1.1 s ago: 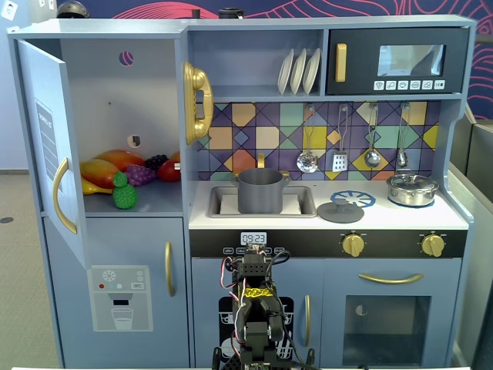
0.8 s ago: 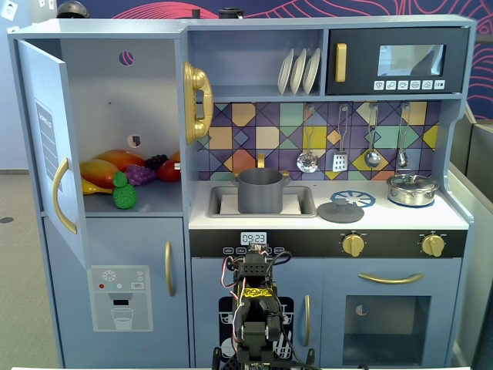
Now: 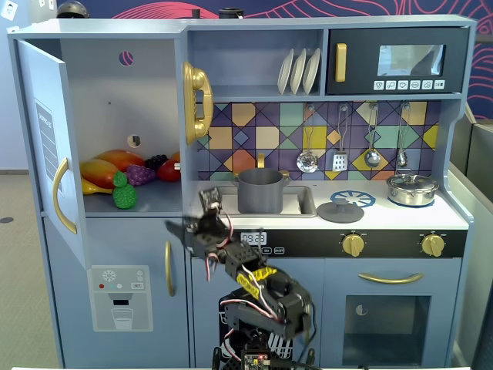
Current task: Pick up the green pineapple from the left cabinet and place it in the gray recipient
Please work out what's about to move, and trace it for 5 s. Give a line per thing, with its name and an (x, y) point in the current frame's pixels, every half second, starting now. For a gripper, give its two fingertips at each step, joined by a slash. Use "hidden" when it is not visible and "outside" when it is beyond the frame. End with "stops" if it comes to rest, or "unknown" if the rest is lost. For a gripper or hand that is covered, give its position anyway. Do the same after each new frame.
green toy pineapple: (124, 192) (124, 192) (124, 192) (124, 191) (123, 175) (179, 148) (234, 133) hidden hidden (257, 191) (257, 191)
black robot gripper: (166, 222)/(185, 218) (139, 205)/(167, 196) (121, 203)/(150, 191) (110, 200)/(139, 190) (107, 181)/(134, 173) (164, 150)/(191, 146) (231, 141)/(256, 142) (246, 158)/(271, 158) (245, 182)/(268, 182) (251, 245)/(263, 245) (253, 253)/(258, 253)

